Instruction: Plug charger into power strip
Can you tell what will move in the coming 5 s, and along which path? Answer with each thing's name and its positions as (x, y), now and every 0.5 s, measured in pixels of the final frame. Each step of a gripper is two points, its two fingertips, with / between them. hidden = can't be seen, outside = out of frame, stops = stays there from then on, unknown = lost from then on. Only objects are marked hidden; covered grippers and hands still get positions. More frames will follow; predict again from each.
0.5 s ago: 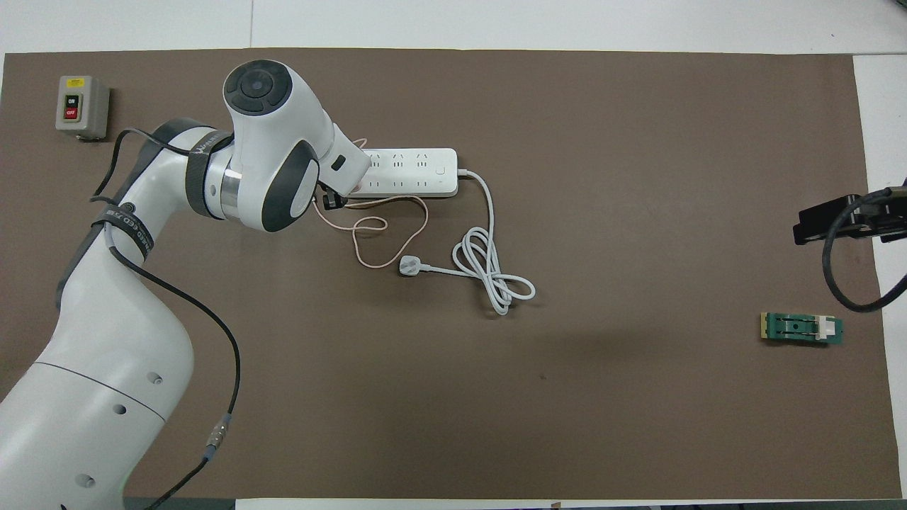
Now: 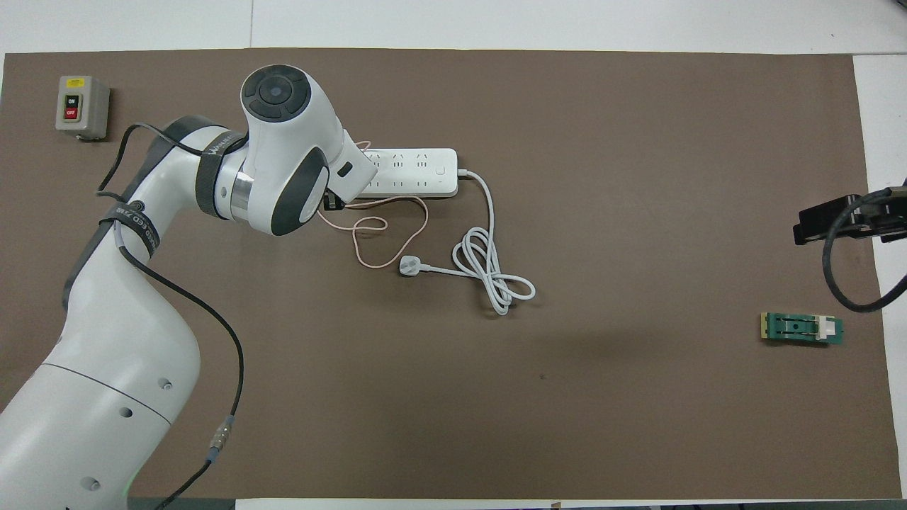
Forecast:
robot's left gripper: (344, 190)/(343, 174) (345, 191)/(344, 175) (345, 191)/(344, 175) (354, 209)/(350, 166) (323, 191)/(315, 142) (257, 182)/(231, 126) (195, 168)/(129, 150) (142, 173)/(68, 166) (132, 196)/(58, 191) (100, 212)/(22, 211) (107, 219)/(31, 220)

